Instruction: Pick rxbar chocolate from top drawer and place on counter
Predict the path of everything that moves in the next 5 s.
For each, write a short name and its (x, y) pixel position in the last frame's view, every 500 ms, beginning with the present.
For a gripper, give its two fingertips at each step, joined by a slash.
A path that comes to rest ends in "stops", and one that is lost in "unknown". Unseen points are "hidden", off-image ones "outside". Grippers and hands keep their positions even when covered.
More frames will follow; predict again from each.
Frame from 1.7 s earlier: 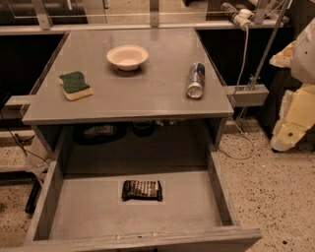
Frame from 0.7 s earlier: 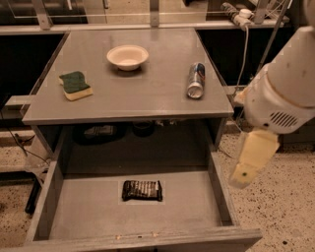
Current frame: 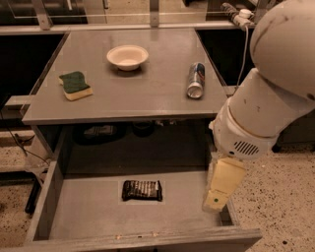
robot gripper with yellow fingers: (211, 209)/(212, 127) (191, 220)/(195, 144) (173, 219)/(180, 149) (157, 211)/(165, 148) (140, 203)/(151, 147) (137, 203)/(148, 150) (134, 203)/(145, 154) (135, 205)/(147, 159) (136, 208)/(148, 163) (137, 210)/(149, 168) (138, 210)/(150, 172)

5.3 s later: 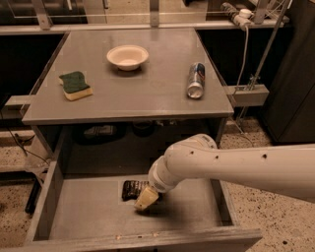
black rxbar chocolate bar: (142, 190) (143, 189) (143, 188) (144, 184) (146, 175) (148, 160) (151, 146) (147, 124) (142, 104) (134, 100) (127, 99)
robot gripper with yellow fingers: (138, 209)/(150, 175) (140, 203)/(149, 178) (141, 198)/(147, 181) (142, 191)/(147, 180) (143, 182)/(148, 171) (144, 168)/(150, 157) (146, 154)/(151, 143) (143, 131)/(148, 120) (139, 110)/(145, 100) (132, 107)/(137, 96) (125, 104)/(130, 94)

